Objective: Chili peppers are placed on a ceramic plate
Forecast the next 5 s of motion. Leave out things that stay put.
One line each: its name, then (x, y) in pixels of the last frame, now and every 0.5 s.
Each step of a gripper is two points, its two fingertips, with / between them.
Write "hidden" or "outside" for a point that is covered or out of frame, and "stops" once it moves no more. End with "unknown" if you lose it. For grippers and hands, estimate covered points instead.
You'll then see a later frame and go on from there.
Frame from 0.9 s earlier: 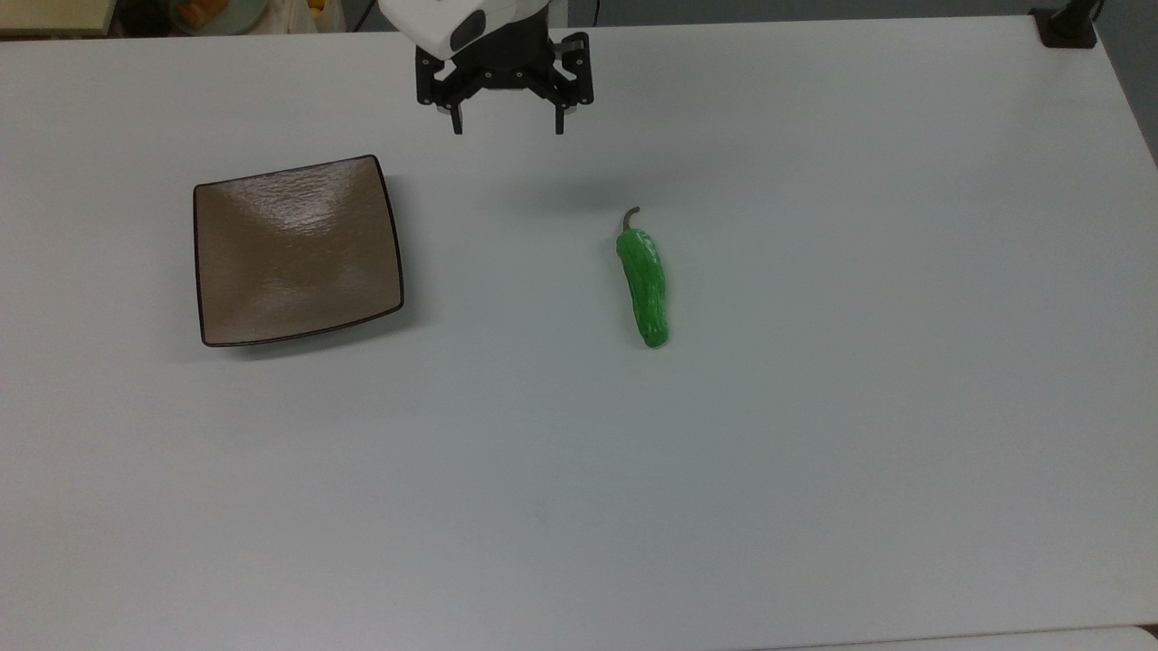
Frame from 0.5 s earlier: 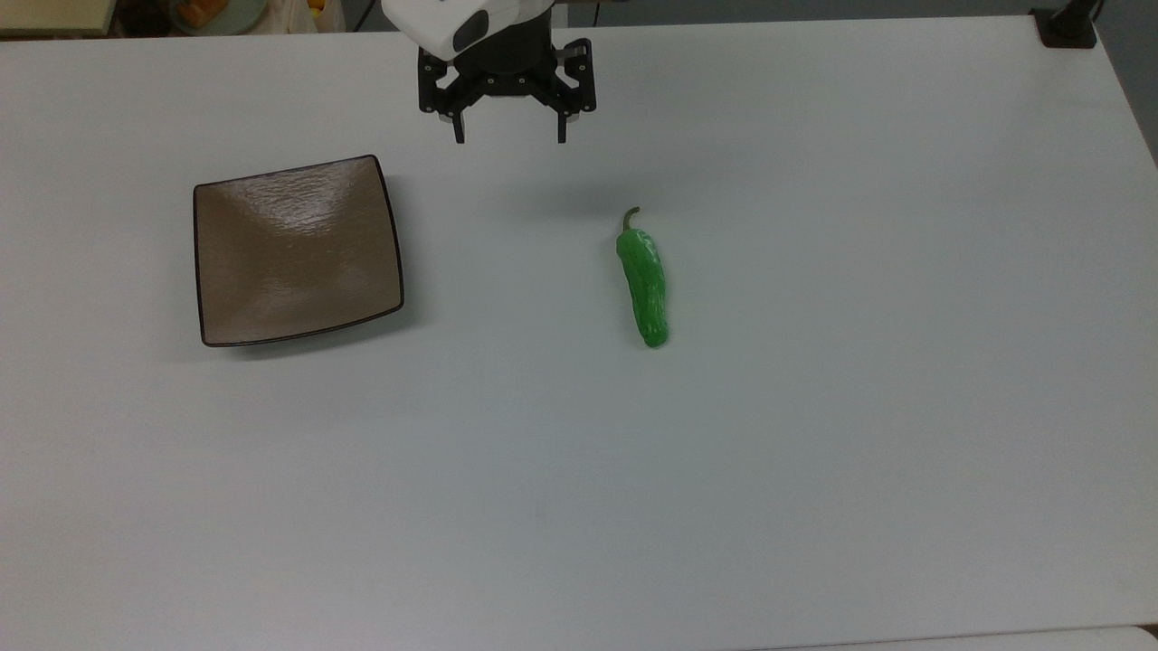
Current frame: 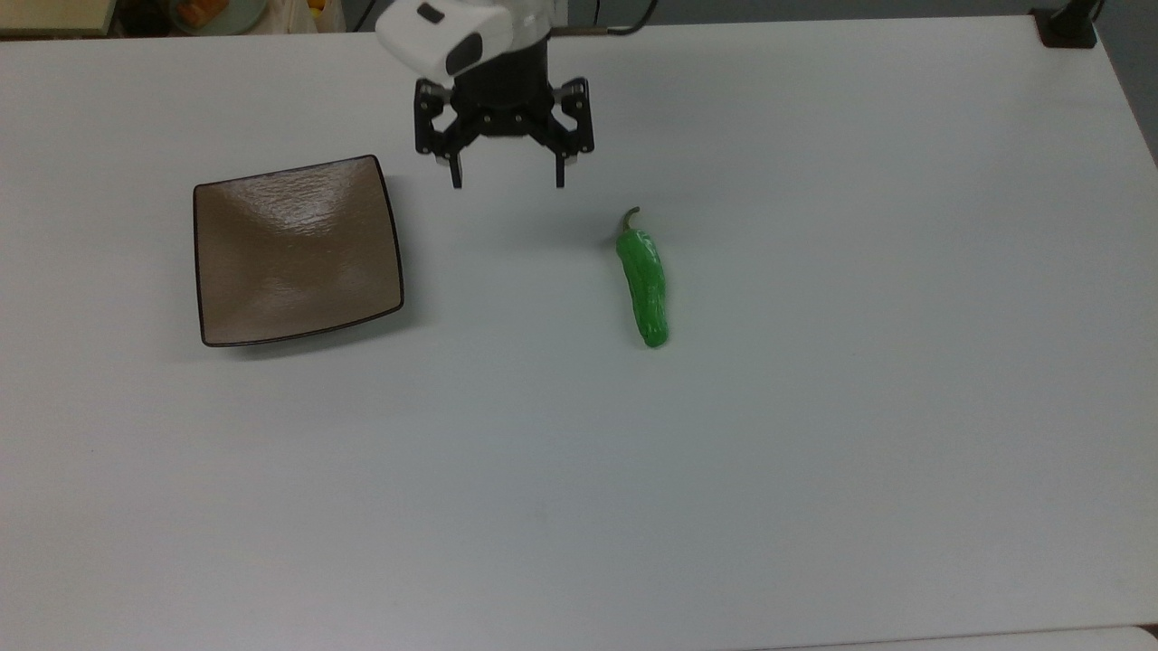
green chili pepper: (644, 284) (644, 284) (644, 284) (644, 284) (640, 285) (607, 270) (485, 234) (369, 212) (305, 215) (313, 253) (313, 253)
gripper: (461, 177)/(555, 178) (519, 236)/(606, 231) (592, 283)/(669, 271) (607, 289)/(676, 276) (626, 290)/(653, 285) (608, 286)/(635, 279) (460, 229)/(490, 219) (355, 220)/(385, 210) (274, 208)/(310, 192) (260, 211)/(343, 184) (320, 193)/(411, 190)

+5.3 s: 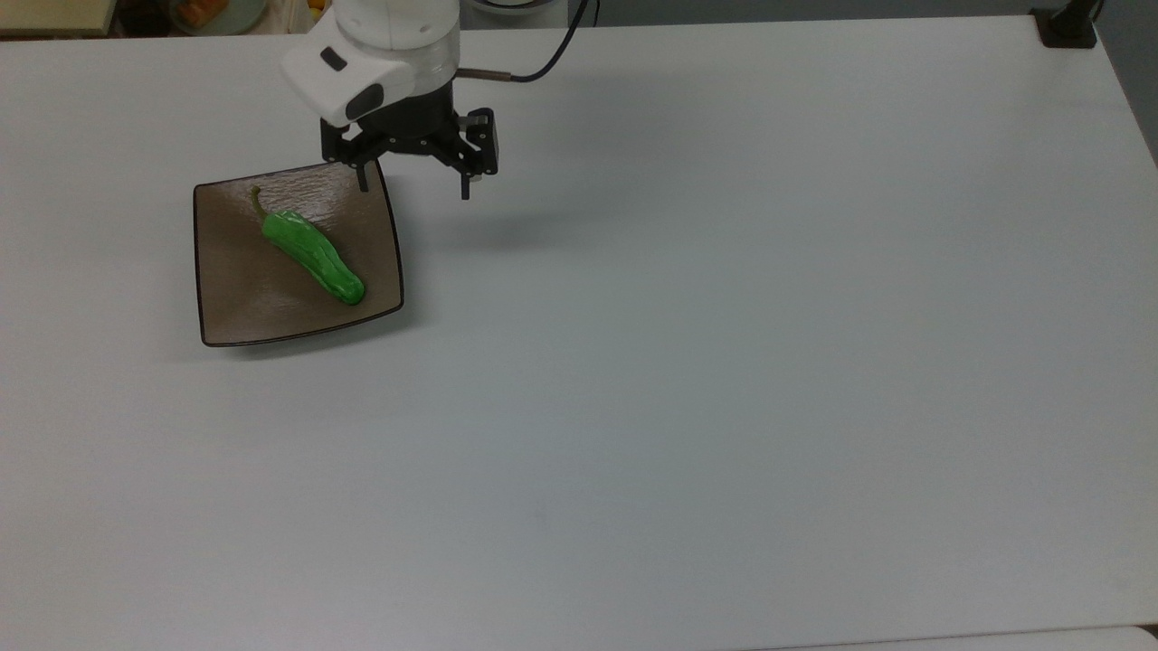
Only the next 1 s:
gripper: (369, 184)/(461, 192) (418, 134)/(511, 137) (421, 138)/(512, 138)

